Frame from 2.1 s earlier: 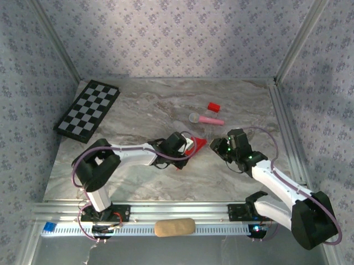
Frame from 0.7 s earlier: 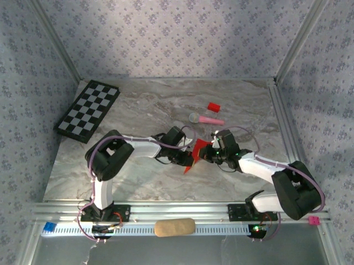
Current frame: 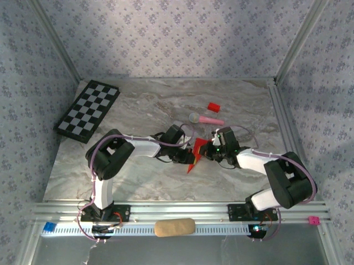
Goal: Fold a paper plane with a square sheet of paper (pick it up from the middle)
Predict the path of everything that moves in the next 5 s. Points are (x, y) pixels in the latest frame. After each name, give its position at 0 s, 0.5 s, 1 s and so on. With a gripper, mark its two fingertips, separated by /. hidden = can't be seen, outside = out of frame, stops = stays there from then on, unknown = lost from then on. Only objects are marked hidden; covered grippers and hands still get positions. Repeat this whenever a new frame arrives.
robot's left gripper: (195, 163)/(195, 163) (194, 163)/(194, 163) (194, 162)/(194, 162) (194, 162)/(194, 162) (193, 162)/(193, 162) (193, 162)/(193, 162) (193, 162)/(193, 162) (192, 162)/(193, 161) (190, 164)/(190, 164) stops

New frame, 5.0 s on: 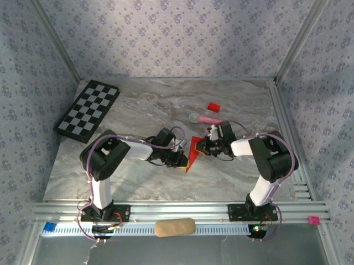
robot's left gripper: (188, 167)/(189, 166) (187, 167)/(189, 167) (187, 168)/(188, 168) (183, 168)/(185, 167) (196, 157)/(196, 157) (196, 160)/(197, 160) (194, 163)/(194, 163) (190, 166)/(190, 166) (185, 169)/(185, 169) (194, 165)/(195, 165) (192, 168)/(193, 168)

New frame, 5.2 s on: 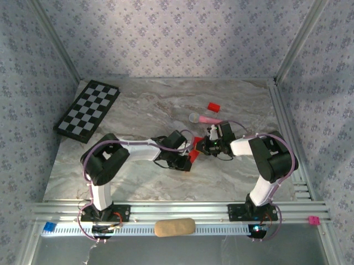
robot's left gripper: (190, 170)/(190, 170) (189, 171)/(189, 171) (192, 155)/(193, 155) (193, 156)/(194, 156) (191, 158)/(191, 158) (188, 162)/(189, 162) (188, 163)/(188, 163) (188, 163)/(188, 163) (188, 163)/(188, 163) (187, 163)/(188, 163) (190, 157)/(190, 157)
robot's right gripper: (195, 149)/(195, 149) (195, 149)/(195, 149) (195, 149)/(195, 149) (194, 149)/(195, 149) (194, 148)/(196, 149) (195, 148)/(196, 148) (194, 152)/(195, 153) (203, 145)/(204, 145) (209, 140)/(210, 140) (199, 147)/(200, 147) (199, 146)/(199, 146)

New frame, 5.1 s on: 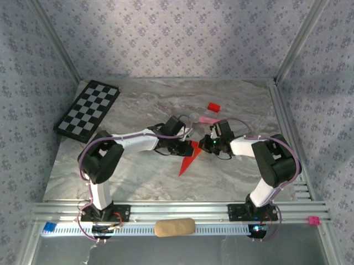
robot's left gripper: (192, 155)/(193, 155) (197, 159)/(197, 159) (192, 163)/(193, 163) (189, 160)/(190, 160) (191, 158)/(192, 158) (189, 160)/(190, 160) (189, 160)/(190, 160) (189, 160)/(190, 160) (189, 160)/(189, 160) (195, 154)/(196, 154) (193, 160)/(194, 161)

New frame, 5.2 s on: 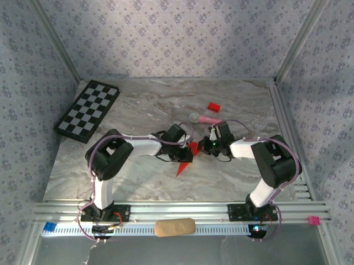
robot's left gripper: (191, 161)/(192, 161) (188, 166)/(189, 166) (182, 173)/(183, 174) (181, 172)/(182, 172) (169, 155)/(172, 154) (175, 159)/(179, 158) (179, 163)/(183, 163) (182, 164)/(185, 164) (185, 163)/(186, 163) (185, 156)/(185, 156) (182, 156)/(182, 156)
robot's right gripper: (198, 148)/(198, 148) (198, 148)/(198, 148) (198, 148)/(198, 148) (198, 148)/(198, 148) (194, 149)/(195, 149) (199, 148)/(202, 149) (200, 149)/(203, 150) (200, 150)/(203, 151) (200, 151)/(203, 152) (194, 146)/(201, 149) (189, 148)/(194, 150)

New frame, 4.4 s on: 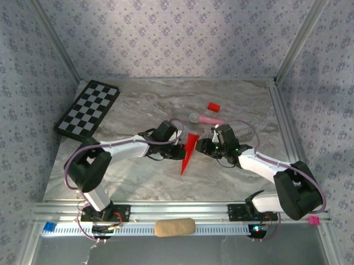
red folded paper: (189, 151) (188, 152) (186, 153) (185, 154) (185, 154) (184, 154) (184, 155) (181, 155) (176, 154) (170, 152) (165, 151)
robot's left gripper: (185, 157)/(185, 157) (182, 156)/(182, 156) (180, 157)/(181, 157) (180, 158)/(183, 158) (179, 158)/(183, 159) (179, 161)/(182, 161) (180, 161)/(182, 161) (181, 161)/(181, 161) (168, 157)/(169, 157) (165, 156)/(165, 156) (164, 156)/(166, 156)
robot's right gripper: (196, 146)/(202, 149) (189, 147)/(194, 149) (192, 152)/(193, 152) (190, 153)/(190, 153) (190, 153)/(190, 153) (190, 153)/(190, 153) (190, 153)/(190, 153) (190, 153)/(191, 153) (196, 146)/(201, 149) stops

